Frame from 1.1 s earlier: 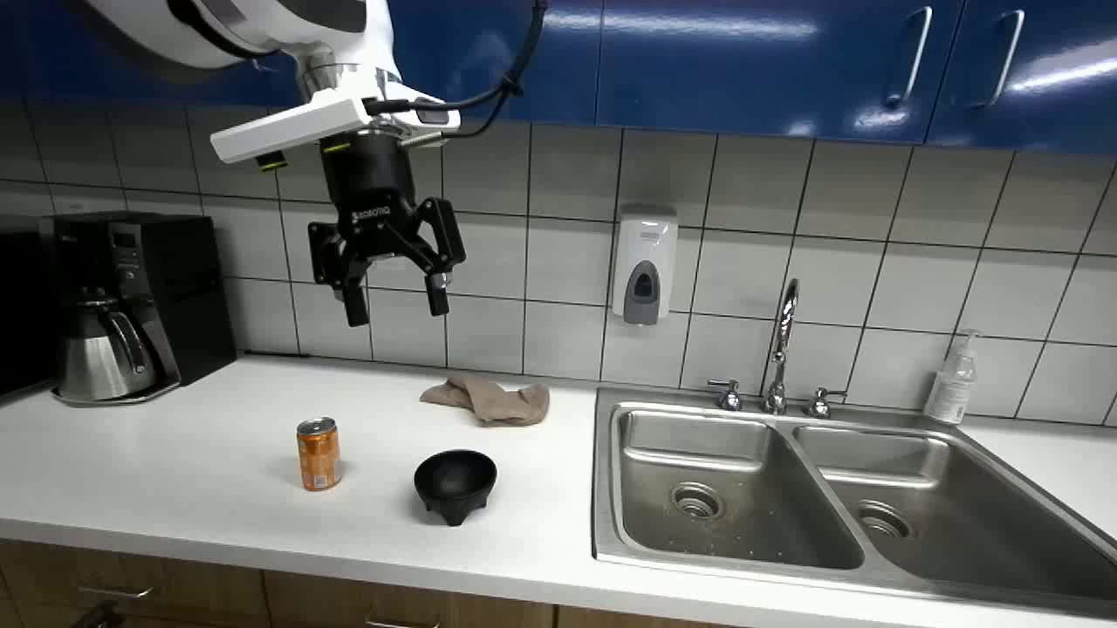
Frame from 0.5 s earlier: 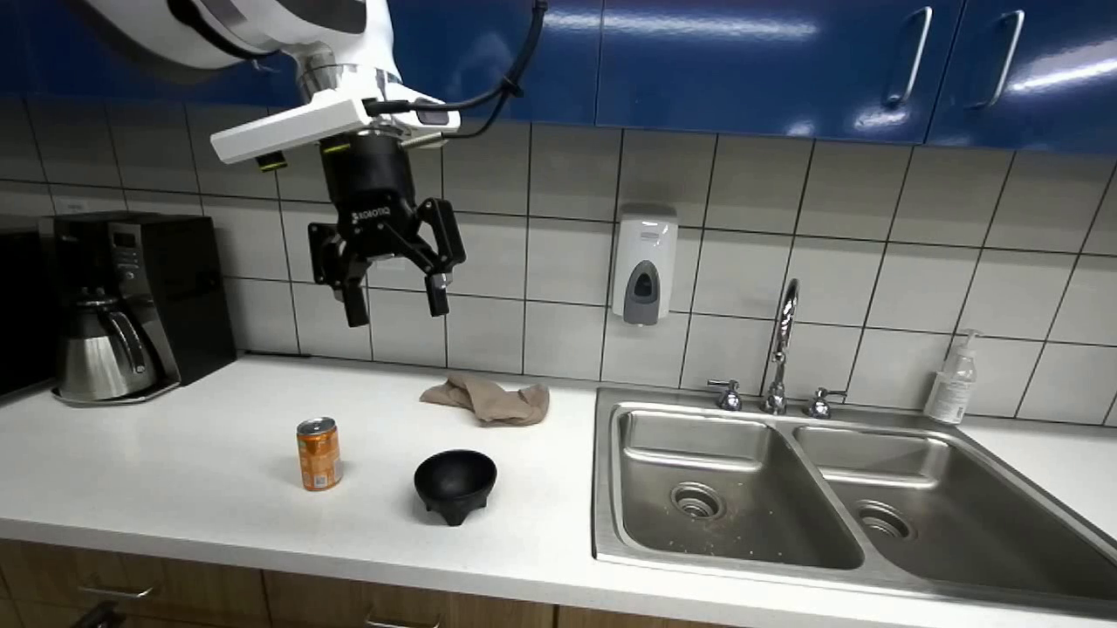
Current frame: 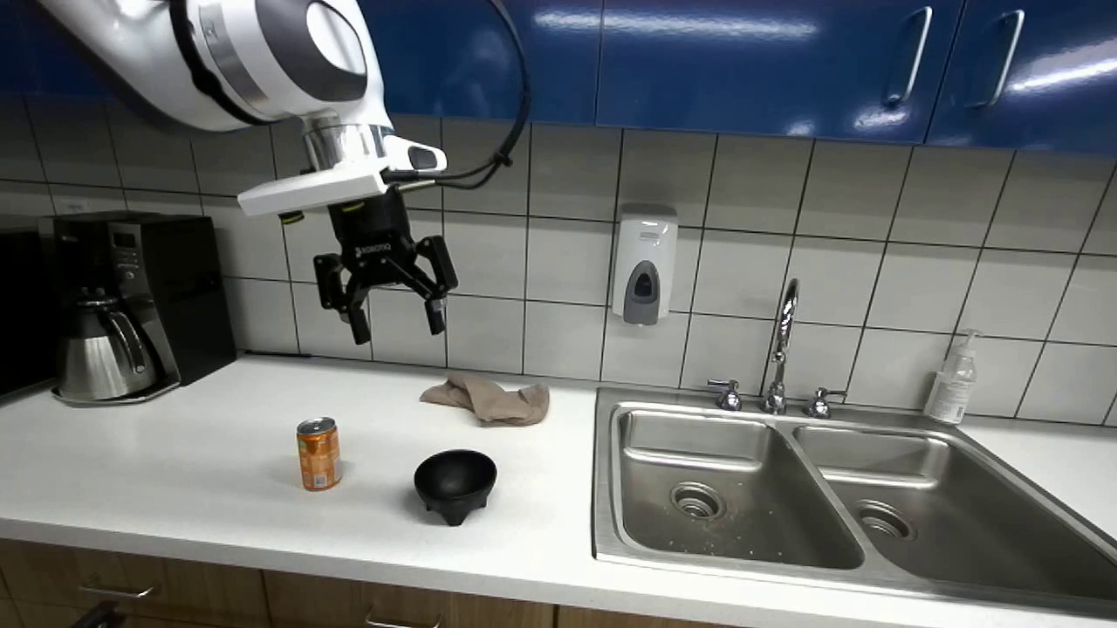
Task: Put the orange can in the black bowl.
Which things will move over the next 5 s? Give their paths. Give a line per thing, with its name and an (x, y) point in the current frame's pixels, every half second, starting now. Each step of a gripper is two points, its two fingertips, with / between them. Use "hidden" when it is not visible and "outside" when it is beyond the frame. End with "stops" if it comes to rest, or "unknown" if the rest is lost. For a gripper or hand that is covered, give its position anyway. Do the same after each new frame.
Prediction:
gripper: (438, 331)/(367, 342) (400, 358)/(333, 370) (363, 379)/(298, 386) (334, 402)/(271, 409) (324, 418)/(263, 425) (329, 430)/(270, 437) (334, 438)/(277, 444) (341, 443)/(286, 449) (344, 442)/(289, 448) (343, 445)/(289, 451) (341, 450)/(305, 454)

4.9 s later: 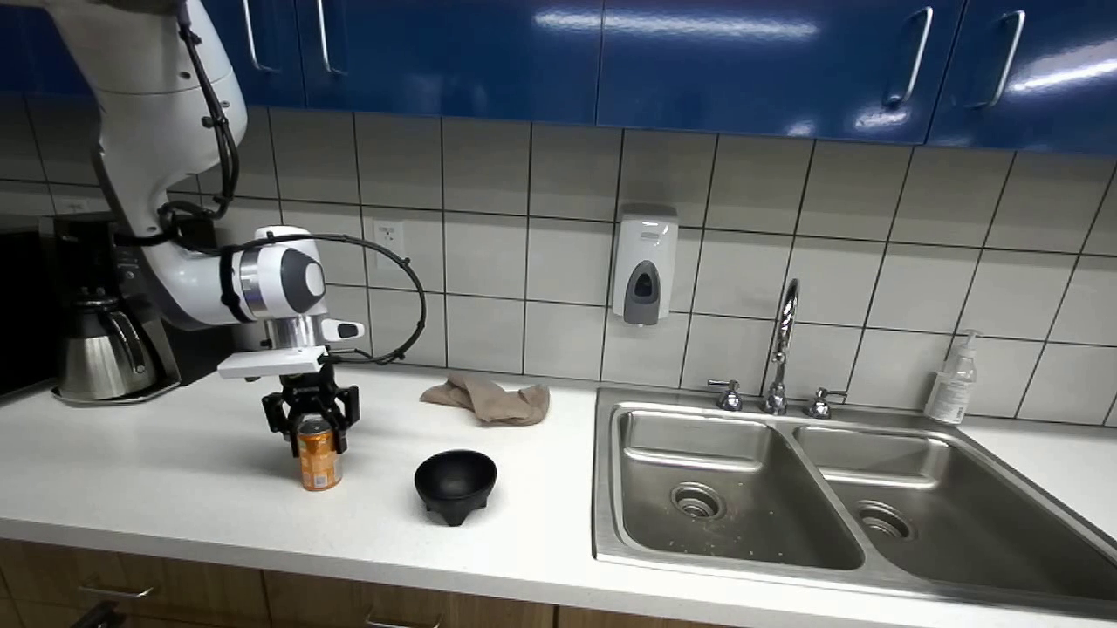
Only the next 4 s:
orange can: (319, 454) (336, 437) (379, 427) (424, 417) (435, 433) (438, 456) (447, 466) stops
gripper: (342, 451)/(300, 455) (354, 437)/(319, 440) (400, 400)/(366, 403) (447, 410)/(413, 412) (453, 434)/(417, 437) (456, 457)/(420, 460) (468, 468)/(434, 472) (480, 458)/(431, 463) (486, 410)/(436, 416)

